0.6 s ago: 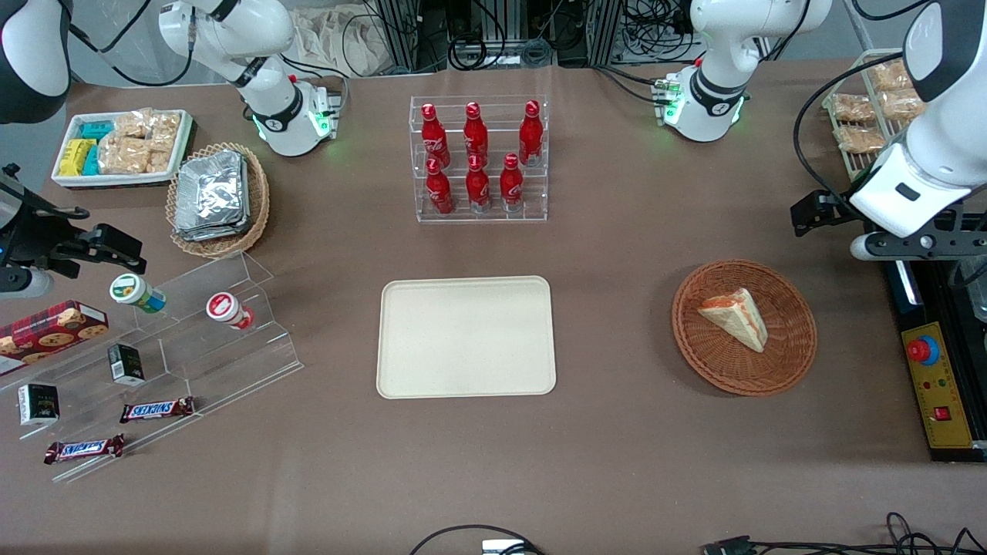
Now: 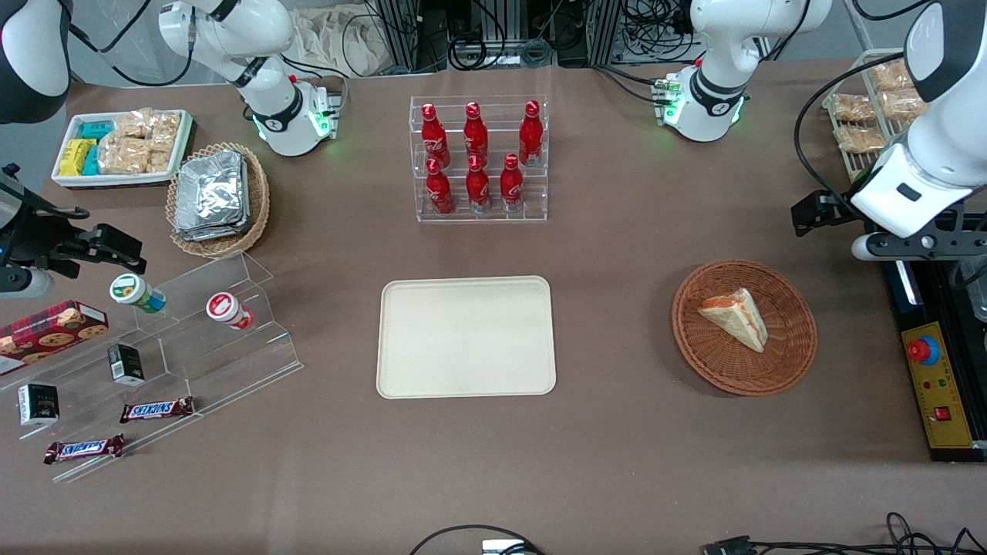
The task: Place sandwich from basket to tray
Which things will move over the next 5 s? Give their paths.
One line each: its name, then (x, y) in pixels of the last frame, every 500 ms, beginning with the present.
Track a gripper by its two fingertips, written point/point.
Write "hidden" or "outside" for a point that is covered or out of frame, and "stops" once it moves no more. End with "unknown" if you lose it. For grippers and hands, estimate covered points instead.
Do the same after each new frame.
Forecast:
triangular sandwich: (737, 318) (737, 318) (737, 318) (737, 318) (733, 315) (730, 313) (724, 313) (701, 300) (631, 294) (579, 312) (549, 325)
gripper: (800, 231)/(863, 230) (799, 241)/(859, 233) (789, 275)/(834, 251) (768, 316)/(802, 285) (744, 334)/(770, 301) (732, 336)/(753, 304) (724, 328)/(734, 315) (703, 314)/(709, 309) (624, 305)/(632, 303) (557, 326)/(565, 326) (529, 327)/(538, 329)

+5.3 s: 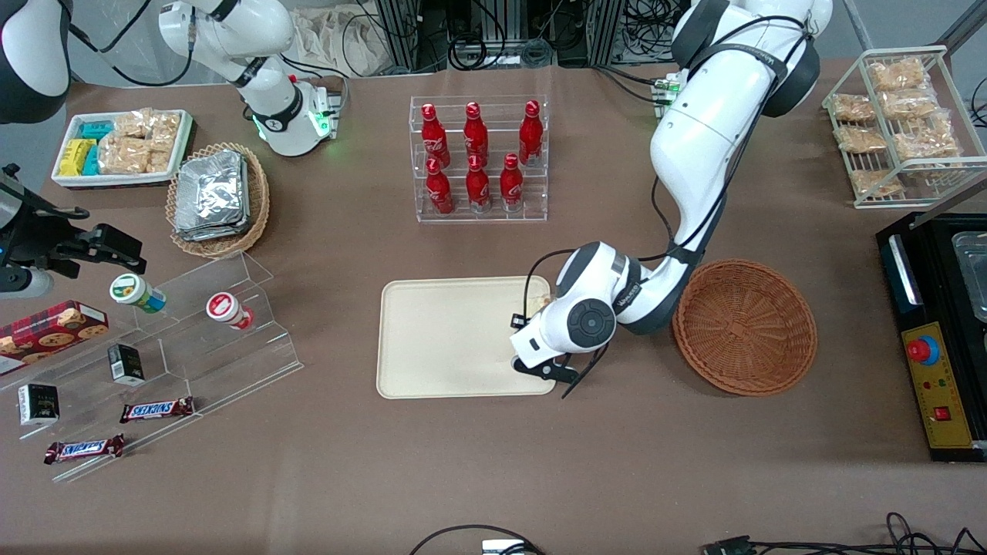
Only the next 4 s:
gripper: (527, 328)/(538, 331) (512, 339)/(547, 347) (534, 351)/(577, 358) (681, 308)/(732, 301) (792, 229)/(855, 220) (785, 217)/(848, 209) (791, 212)/(853, 206) (804, 211)/(866, 210) (807, 217)/(872, 219)

